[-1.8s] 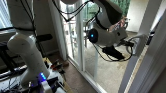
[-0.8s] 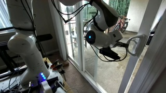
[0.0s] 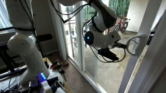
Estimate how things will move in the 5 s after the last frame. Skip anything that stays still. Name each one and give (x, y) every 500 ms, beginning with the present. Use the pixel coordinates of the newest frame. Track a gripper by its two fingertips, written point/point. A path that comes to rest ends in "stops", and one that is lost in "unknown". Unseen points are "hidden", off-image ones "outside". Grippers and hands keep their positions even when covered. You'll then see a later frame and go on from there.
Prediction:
white-framed sliding glass door: (109, 43) (109, 43) (109, 43) (109, 43) (109, 43) (109, 43) (109, 43) (106, 42) (103, 42) (99, 41) (95, 40)
gripper: (124, 47)/(114, 44) (130, 46)/(119, 44) (128, 46)/(118, 43) (128, 46)/(118, 43) (128, 46)/(118, 43) (129, 46)/(118, 44) (129, 46)/(118, 44) (128, 46)/(117, 44) (123, 46)/(113, 44) (117, 44)/(108, 43) (112, 42)/(104, 42)

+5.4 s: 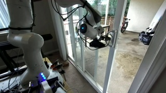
gripper: (108, 41)/(101, 41) (108, 41)/(101, 40) (107, 42)/(100, 41) (102, 44)/(96, 43) (101, 45)/(95, 43) (101, 45)/(95, 44) (105, 46)/(98, 44) (106, 45)/(99, 43) (106, 42)/(99, 40) (106, 40)/(99, 39) (105, 39)/(98, 38)

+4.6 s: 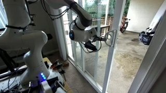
gripper: (106, 40)/(99, 39) (105, 39)/(99, 38) (106, 39)/(99, 38) (106, 39)/(99, 38) (104, 39)/(98, 38) (102, 39)/(96, 39) (102, 39)/(96, 39) (103, 39)/(97, 38) (102, 40)/(96, 39) (107, 38)/(100, 37) (110, 36)/(103, 35)

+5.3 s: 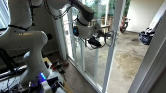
white-framed sliding glass door: (92, 39) (92, 39) (92, 39) (91, 39) (90, 39) (89, 38) (88, 38) (86, 37) (84, 37) (83, 36) (82, 36)
gripper: (110, 36)/(103, 34) (109, 35)/(102, 34) (107, 36)/(100, 35) (106, 36)/(99, 35) (105, 35)/(98, 34) (103, 35)/(97, 34) (102, 35)/(95, 34) (99, 34)/(93, 34) (96, 33)/(90, 33) (93, 31)/(87, 32) (92, 31)/(86, 31)

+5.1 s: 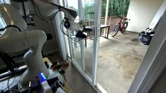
white-framed sliding glass door: (82, 36) (82, 36) (82, 36) (82, 36) (82, 36) (81, 35) (79, 35) stops
gripper: (92, 31)/(86, 31) (91, 31)/(86, 31) (91, 31)/(86, 32) (92, 31)/(87, 31) (91, 31)/(86, 30) (90, 31)/(85, 31) (85, 31)/(82, 31) (75, 29)/(71, 30) (74, 31)/(70, 32) (74, 33)/(70, 33) (74, 33)/(70, 33)

